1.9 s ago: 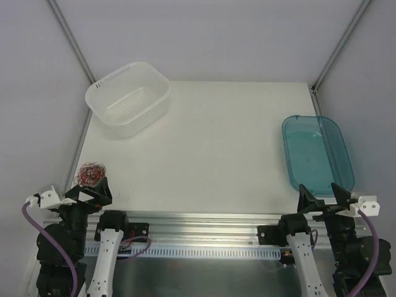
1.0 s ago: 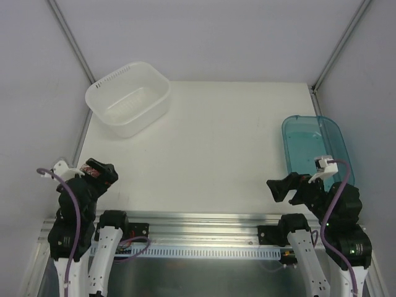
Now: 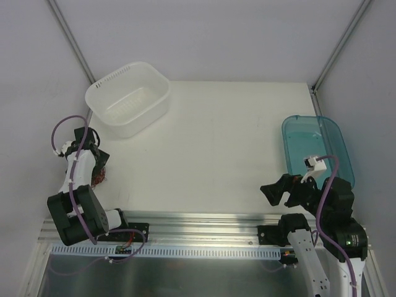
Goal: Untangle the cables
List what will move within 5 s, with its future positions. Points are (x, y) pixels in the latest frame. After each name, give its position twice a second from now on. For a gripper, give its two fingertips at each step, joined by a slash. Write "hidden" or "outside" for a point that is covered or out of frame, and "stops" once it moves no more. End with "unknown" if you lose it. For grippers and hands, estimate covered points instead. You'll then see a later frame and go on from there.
tangle of red and black cables: (92, 175) (114, 170) (181, 168) (202, 174) (206, 178) (204, 177) (203, 176) (202, 175) (200, 175) (195, 173) (180, 163)
thin red cable: (92, 175) (114, 170) (181, 168) (203, 174) (207, 178) (206, 177) (204, 176) (203, 175) (202, 175) (211, 168) (217, 155)
robot's left gripper: (92, 181)/(102, 165) (121, 170)/(121, 170) (177, 174)/(177, 174) (190, 182)/(197, 187) (189, 180)/(204, 185) (194, 187)/(201, 188) (197, 187)/(197, 187) (197, 187)/(198, 187) (195, 187)/(195, 187) (174, 174)/(174, 174) (151, 157)/(152, 156)
robot's right gripper: (262, 187)/(281, 184) (259, 185)/(277, 183) (248, 181)/(264, 178) (227, 185)/(243, 179) (225, 178)/(235, 176) (219, 179)/(228, 178) (213, 179)/(221, 177) (208, 178)/(214, 176) (211, 177)/(211, 177) (244, 151)/(244, 151) (266, 149)/(266, 149)

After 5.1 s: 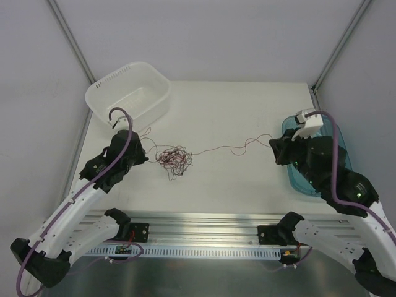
tangle of red and black cables: (175, 160) (187, 179) (195, 182) (198, 183) (175, 159) (156, 155) (160, 168) (163, 171) stops
thin red cable: (218, 150) (222, 158) (218, 163) (220, 163) (231, 150) (281, 168) (261, 168) (250, 157) (228, 158) (222, 158) (219, 149)
robot's left gripper: (143, 151)/(144, 151) (142, 166)/(149, 164) (165, 177)/(179, 175) (186, 183)/(199, 186) (173, 167)/(173, 167) (147, 159)/(147, 158) (151, 165)/(157, 164) (147, 160)/(167, 161) (182, 155)/(198, 164) (214, 159)/(216, 161) (209, 152)/(209, 152)
robot's right gripper: (272, 140)/(272, 140) (264, 138)/(264, 138) (244, 141)/(244, 141) (246, 144)/(246, 144) (276, 143)/(276, 143) (317, 149)/(317, 149) (280, 155)/(280, 155) (263, 137)/(263, 137) (247, 138)/(247, 138) (236, 142)/(236, 142) (242, 160)/(257, 153)

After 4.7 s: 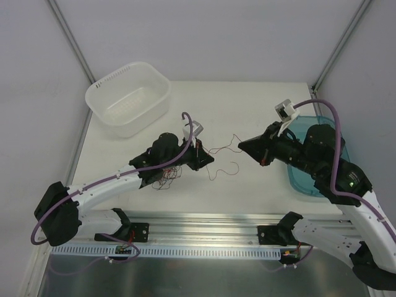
tangle of red and black cables: (163, 171) (163, 171) (163, 171) (163, 171) (163, 171) (163, 172) (165, 175) (171, 180) (175, 183) (172, 180) (167, 175)
thin red cable: (222, 158) (218, 145) (192, 110) (151, 89) (138, 103) stops
robot's left gripper: (214, 158)/(214, 158) (207, 145)/(207, 145) (170, 96)/(171, 96) (126, 65)/(127, 65) (115, 99)/(138, 94) (150, 164)/(170, 163) (164, 174)/(168, 174) (176, 178)/(177, 178) (177, 180)/(177, 180) (173, 181)/(174, 181) (157, 175)/(158, 175)
robot's right gripper: (239, 143)/(239, 143) (245, 168)/(264, 159) (252, 186)/(271, 179) (250, 191)/(268, 183) (243, 192)/(261, 184) (223, 184)/(239, 177) (201, 182)/(216, 176) (194, 176)/(202, 173) (189, 174)/(195, 173) (200, 168)/(200, 168) (257, 137)/(257, 137)

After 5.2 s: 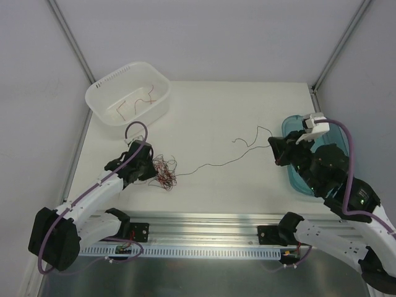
tangle of red and black cables: (165, 173) (158, 168) (151, 164) (145, 161) (151, 169) (154, 172) (156, 173) (156, 174) (162, 176) (166, 176) (156, 168)
robot's left gripper: (155, 172)/(156, 172) (144, 165)/(144, 165) (134, 163)/(134, 163) (129, 160)/(129, 160) (140, 159)/(140, 159) (153, 166)/(153, 166) (153, 167)/(154, 167) (153, 167)/(154, 166) (149, 166)/(162, 163) (161, 177)/(170, 175) (149, 162)/(149, 162)
robot's right gripper: (271, 137)/(271, 137) (306, 136)/(306, 136) (348, 137)/(348, 137) (333, 143)/(333, 143) (241, 167)/(247, 165) (188, 175)/(199, 169) (155, 191)/(163, 183) (153, 185)/(154, 185) (170, 176)/(170, 176) (172, 176)/(172, 176) (202, 167)/(202, 167)

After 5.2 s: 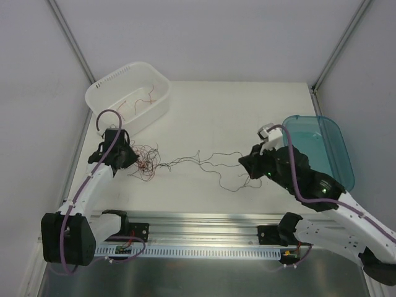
tangle of red and black cables: (147, 161) (136, 157) (140, 160) (159, 163) (170, 167) (178, 169) (186, 170) (193, 171) (198, 170) (198, 170) (204, 166)
robot's left gripper: (136, 158)/(137, 158) (116, 150)/(117, 150) (126, 153)/(126, 152) (149, 156)/(149, 156) (161, 159)/(161, 159) (173, 165)/(173, 165) (175, 165)/(175, 165) (166, 166)/(178, 162) (164, 177)/(175, 171) (172, 176)/(180, 171) (174, 171)/(174, 171)
robot's right gripper: (240, 159)/(240, 159) (286, 153)/(286, 153) (279, 147)/(279, 147) (251, 144)/(254, 144) (206, 160)/(220, 155) (173, 177)/(185, 170) (178, 179)/(180, 178) (194, 175)/(194, 175) (200, 177)/(200, 177) (198, 178)/(198, 178) (203, 178)/(203, 178)

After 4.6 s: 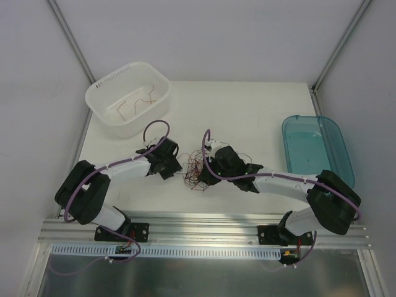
tangle of red and black cables: (198, 170) (206, 165) (214, 160) (209, 161) (207, 163) (208, 164) (238, 151) (232, 159) (225, 167) (218, 173) (216, 172)
robot's left gripper: (174, 174)/(180, 170) (166, 167)/(166, 167) (115, 144)/(115, 143) (102, 135)/(103, 135) (112, 138)/(113, 138) (112, 141)/(112, 141) (93, 146)/(93, 145) (110, 163)/(112, 161) (143, 159)/(159, 155) (184, 162)/(195, 170) (200, 170)/(200, 170)
robot's right gripper: (198, 178)/(198, 178) (209, 173)/(209, 173) (243, 164)/(243, 164) (241, 168)/(246, 168) (209, 164)/(224, 158) (207, 166)/(217, 163) (249, 153)/(249, 153) (262, 144)/(262, 144) (234, 160)/(234, 160) (221, 166)/(221, 166) (218, 168)/(218, 168)

